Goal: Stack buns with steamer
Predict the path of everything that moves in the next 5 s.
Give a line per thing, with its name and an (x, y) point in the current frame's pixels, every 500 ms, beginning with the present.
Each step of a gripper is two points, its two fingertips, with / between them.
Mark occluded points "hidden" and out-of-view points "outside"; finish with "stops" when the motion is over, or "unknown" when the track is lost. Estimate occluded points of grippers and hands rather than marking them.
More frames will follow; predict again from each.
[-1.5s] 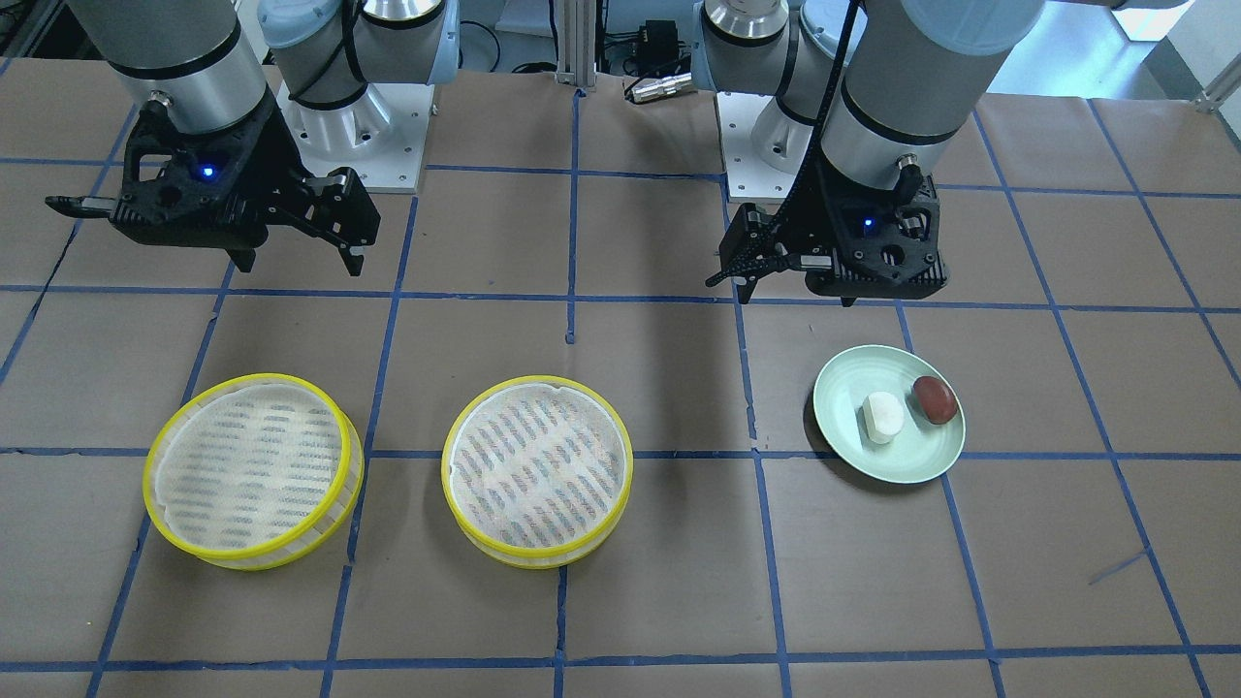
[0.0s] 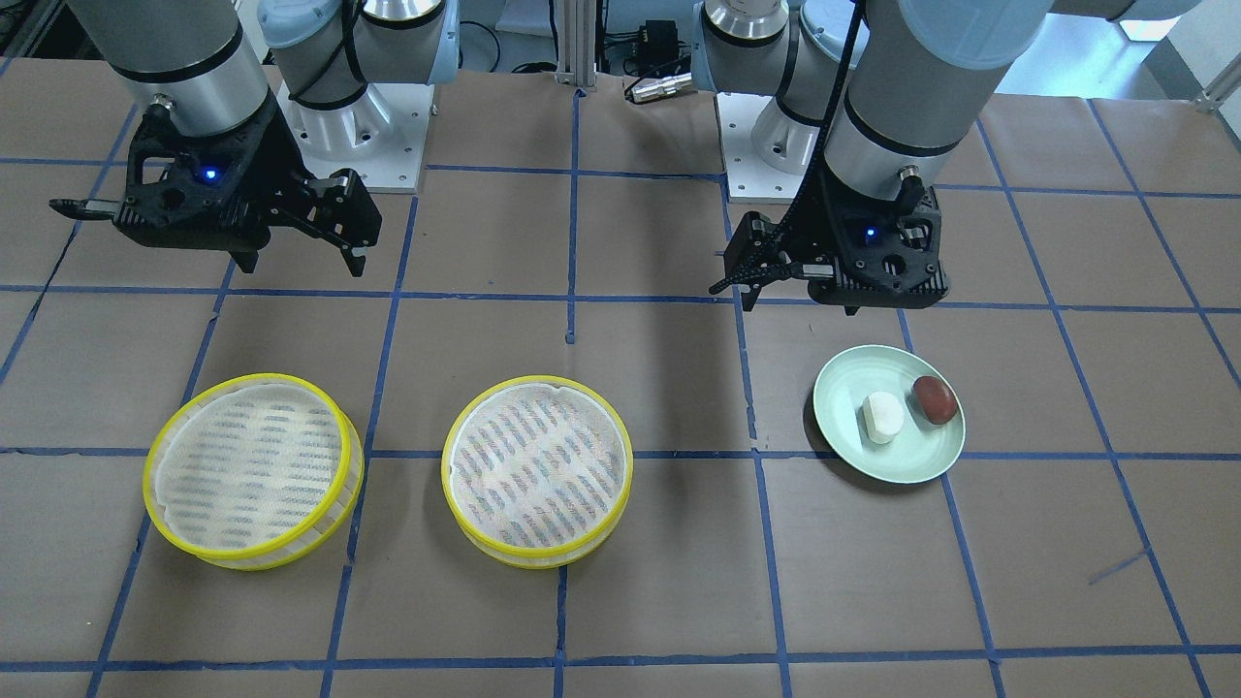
robot's left gripper: (842, 307)/(750, 303) (931, 340)/(841, 337) (944, 428)/(868, 425) (916, 430)/(850, 428) (904, 423)/(842, 420) (904, 421)/(856, 418) (889, 427)/(882, 427) (799, 427)/(791, 428) (584, 436)/(578, 436) (550, 442)/(534, 444) (572, 436)/(508, 441)

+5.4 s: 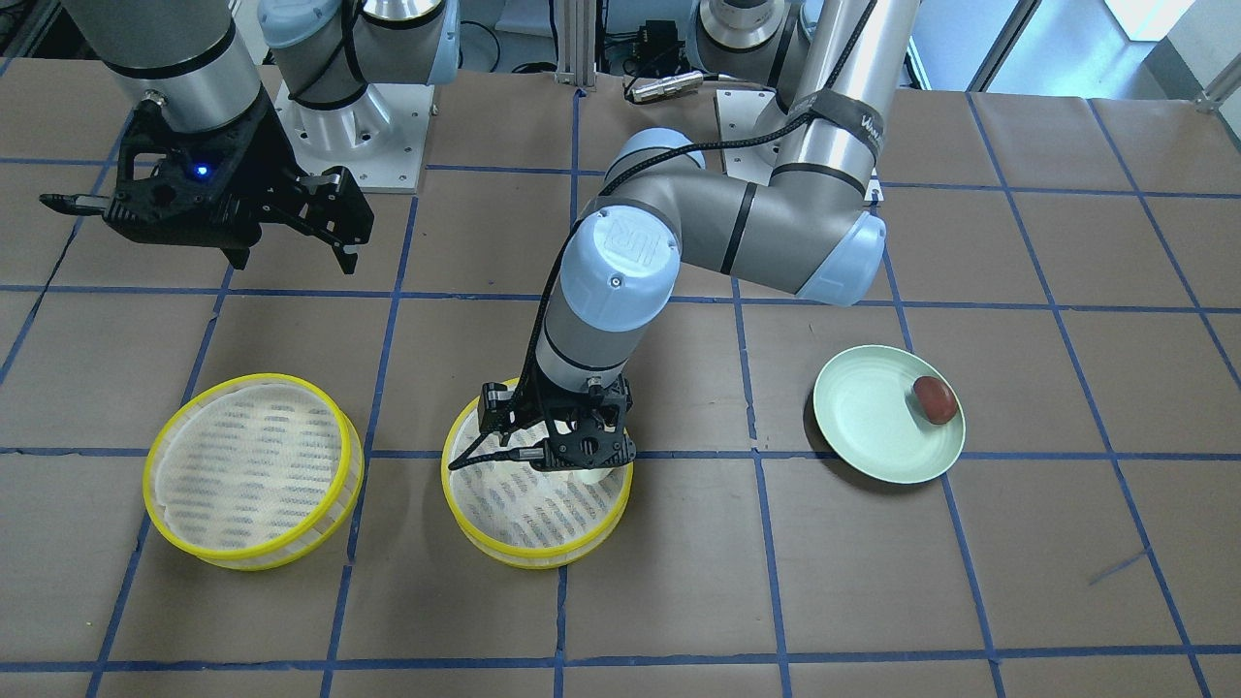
yellow steamer tray: (254, 471) (254, 471) (254, 471) (254, 471) (254, 471) (254, 471) (245, 465) (230, 455) (335, 451) (451, 448) (543, 446)
robot's left gripper: (576, 431)/(508, 434) (725, 387)/(644, 385) (845, 320)/(756, 319) (855, 302)/(765, 300) (854, 301)/(763, 299) stops
robot's right gripper: (348, 265)/(249, 261) (260, 284)/(165, 275) (170, 314)/(89, 302) (169, 372)/(92, 360) (167, 445)/(96, 439) (174, 458)/(136, 456) (160, 459)/(154, 459) (127, 447)/(120, 447) (203, 423)/(195, 423) (397, 421)/(390, 421) (449, 424)/(443, 423)

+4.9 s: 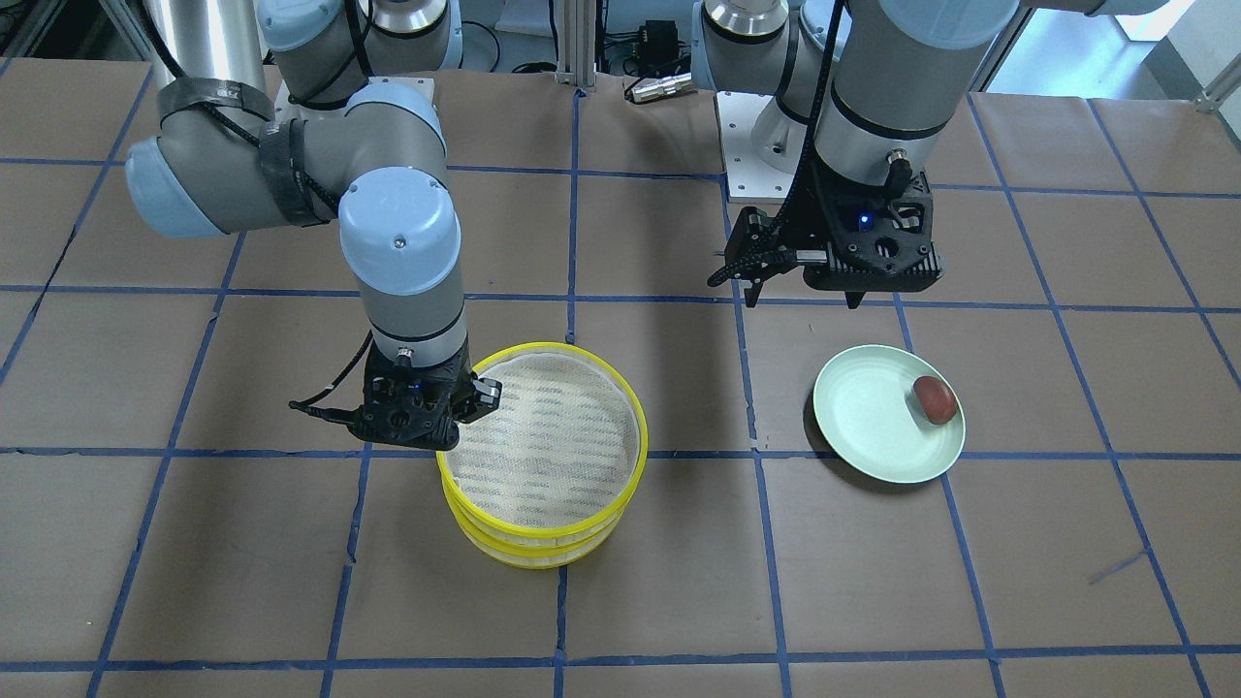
robot's left gripper: (844, 302)/(753, 300) (845, 302)/(753, 300) (845, 302)/(754, 300) (845, 302)/(753, 300) (845, 302)/(754, 300) (848, 308)/(756, 306) (897, 348)/(813, 345) (947, 404)/(874, 399) (964, 421)/(896, 418) (958, 405)/(896, 404) (951, 401)/(895, 401)
robot's right gripper: (446, 425)/(440, 425) (445, 423)/(438, 422) (442, 428)/(436, 427) (441, 432)/(434, 431) (446, 428)/(426, 426) (428, 381)/(345, 369) (357, 243)/(257, 235) (327, 220)/(228, 219) (316, 215)/(215, 211) (319, 218)/(219, 213) (326, 220)/(227, 215)

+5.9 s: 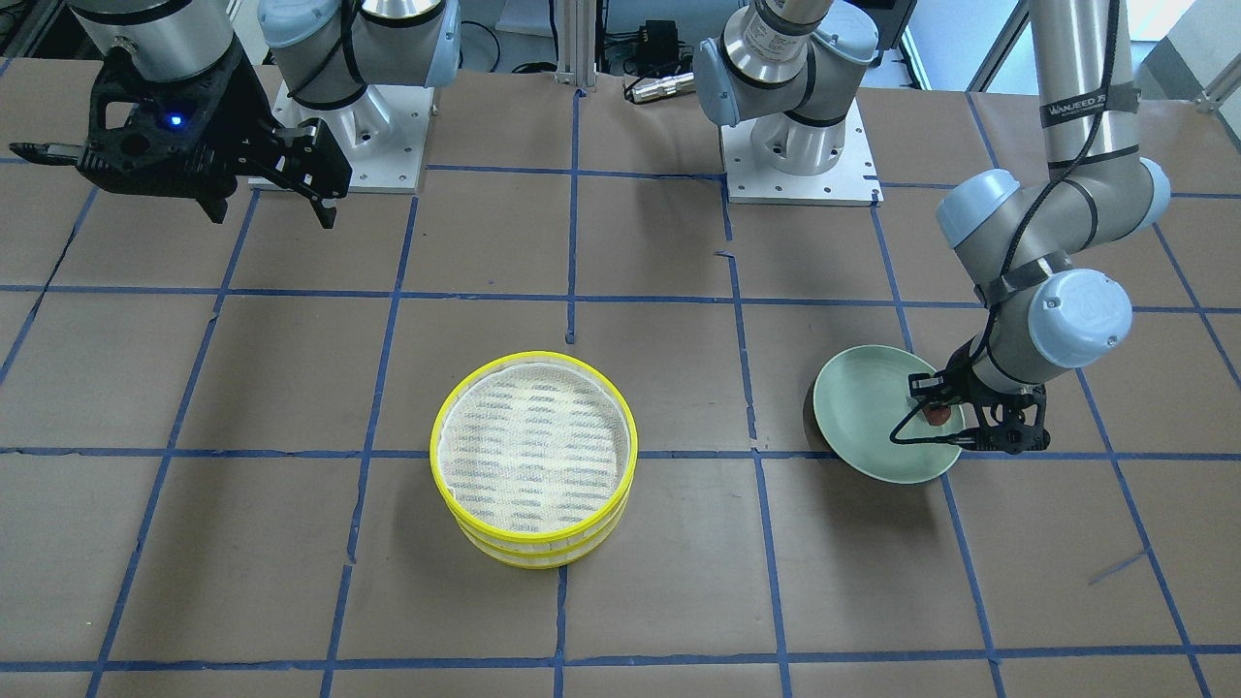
brown bun: (937, 403) (804, 402) (672, 401) (541, 400) (534, 424) (527, 446) stops
robot's left gripper: (937, 404)/(932, 404) (901, 416)/(896, 416) (675, 369)/(669, 369) (544, 385)/(537, 385) (537, 402)/(510, 401) (584, 395)/(499, 393) (786, 330)/(693, 326) (893, 224)/(798, 222) (852, 222)/(764, 218) (842, 228)/(753, 222) (841, 233)/(751, 226)
robot's right gripper: (327, 220)/(227, 216) (327, 219)/(227, 214) (357, 217)/(257, 214) stops

